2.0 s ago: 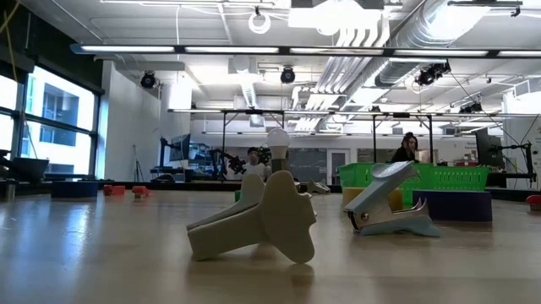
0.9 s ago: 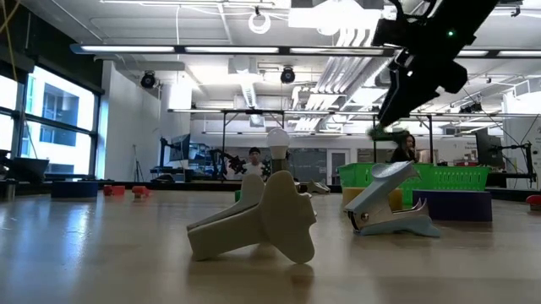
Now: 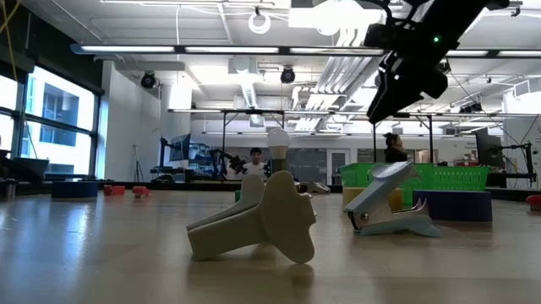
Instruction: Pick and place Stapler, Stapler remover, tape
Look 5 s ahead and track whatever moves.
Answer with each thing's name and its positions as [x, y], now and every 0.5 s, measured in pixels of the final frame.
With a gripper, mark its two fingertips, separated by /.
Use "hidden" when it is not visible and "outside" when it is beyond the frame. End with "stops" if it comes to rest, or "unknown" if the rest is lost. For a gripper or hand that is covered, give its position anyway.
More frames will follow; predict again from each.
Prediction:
purple tape roll: [452, 205] [452, 205] [452, 205] [448, 205] [437, 186] [409, 117] [373, 55] [355, 18] hidden hidden hidden
robot's left gripper: outside outside outside outside [242, 32]/[242, 32] [256, 35]/[256, 35] [262, 17]/[263, 19] [271, 3]/[282, 9] outside outside outside
robot's right gripper: [369, 121]/[367, 116] [397, 81]/[371, 93] [468, 85]/[426, 100] [473, 200]/[436, 193] [453, 222]/[444, 220] [420, 130]/[413, 130] [379, 55]/[374, 55] [360, 32]/[356, 32] outside outside outside

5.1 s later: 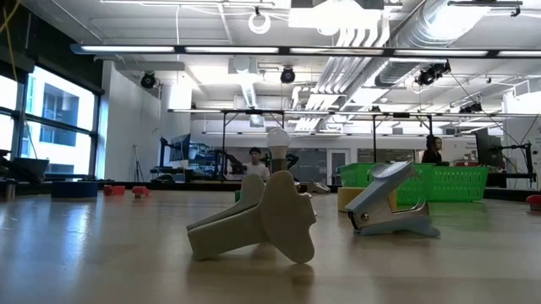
robot's left gripper: outside outside outside outside outside outside outside outside outside outside outside/[14, 73]
robot's right gripper: outside outside outside outside outside outside outside outside outside outside [372, 8]/outside

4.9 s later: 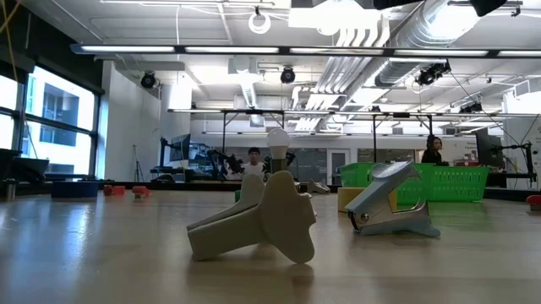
red stapler: [141, 192] [141, 192] [141, 192] [141, 192] [141, 192] [141, 192] [144, 192] [160, 185] [196, 147] [230, 88] [250, 52]
robot's left gripper: outside [109, 77]/[138, 83] [140, 105]/[165, 116] [139, 149]/[165, 157] [133, 176]/[162, 180] [124, 192]/[152, 197] [133, 197]/[153, 200] [148, 197]/[153, 198] [200, 152]/[204, 150] [244, 83]/[243, 75] [238, 68]/[236, 59]
robot's right gripper: [375, 4]/outside [367, 24]/[364, 8] [372, 40]/[368, 25] [381, 47]/[377, 34] [381, 46]/[378, 34] [381, 47]/[378, 35] [382, 48]/[378, 36] [387, 53]/[382, 43] [384, 53]/[376, 44] [350, 21]/[333, 15] [307, 17]/[294, 12]

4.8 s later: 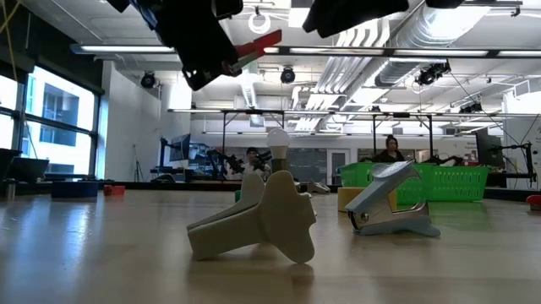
red stapler: [250, 52] [250, 51] [249, 50] [250, 49] [284, 71] [358, 96] [395, 101] [417, 111] [416, 129] [416, 139] hidden
robot's left gripper: [239, 71]/[237, 62] [240, 67]/[237, 58] [240, 66]/[238, 57] [240, 67]/[237, 58] [248, 79]/[242, 55] [244, 82]/[239, 55] [243, 96]/[243, 72] [236, 140]/[238, 123] [231, 136]/[230, 115] [232, 129]/[228, 106] [229, 129]/[225, 103]
robot's right gripper: [321, 32]/[308, 27] [298, 5]/outside [275, 37]/[264, 29] [269, 36]/[264, 32] [282, 50]/[282, 50] [368, 84]/[368, 84] [410, 89]/[410, 89] [436, 99]/[436, 99] [429, 119]/[430, 119] [424, 125]/[427, 123] [345, 124]/[349, 125]

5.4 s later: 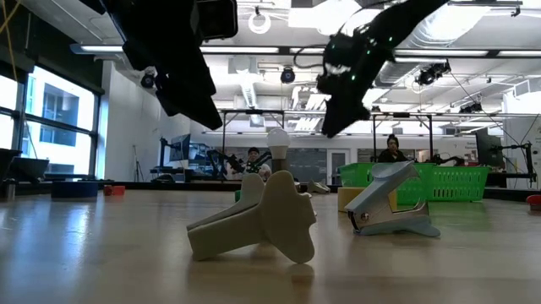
beige staple remover: [318, 187] [318, 187] [318, 187] [318, 187] [317, 187] [318, 187] [332, 183] [346, 171] [359, 158] hidden hidden
robot's left gripper: [220, 126]/[214, 98] [214, 135]/[208, 113] [216, 136]/[211, 117] [215, 136]/[210, 117] [216, 136]/[211, 117] [217, 136]/[211, 117] [212, 139]/[206, 121] [209, 140]/[204, 119] [192, 132]/[179, 108] [178, 120]/[155, 91] [189, 121]/[173, 99]
robot's right gripper: [322, 134]/[327, 137] [315, 156]/[324, 157] [312, 173]/[323, 174] [318, 186]/[328, 185] [317, 195]/[327, 194] [322, 195]/[325, 195] [339, 180]/[341, 179] [360, 120]/[363, 120] [373, 144]/[375, 143] [376, 159]/[380, 154] [465, 125]/[460, 125]

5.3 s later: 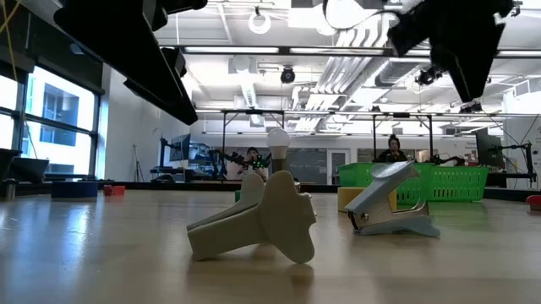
red stapler: [537, 203] [537, 203] [537, 203] [535, 203] [507, 133] [423, 116] [434, 151] hidden hidden hidden hidden
robot's left gripper: [195, 119]/[179, 101] [196, 119]/[178, 102] [198, 117]/[181, 101] [202, 116]/[188, 101] [198, 117]/[182, 99] [204, 112]/[196, 88] [220, 105]/[222, 88] [225, 100]/[230, 89] [227, 101]/[233, 90] [234, 118]/[246, 116] [182, 145]/[188, 150]
robot's right gripper: [480, 99]/[471, 101] outside/[533, 149] outside outside [504, 138]/[502, 137] [422, 117]/[422, 116] [438, 169]/[441, 167] [428, 160]/[431, 157] [429, 154]/[432, 148] [408, 81]/[409, 87] [427, 60]/[418, 70]

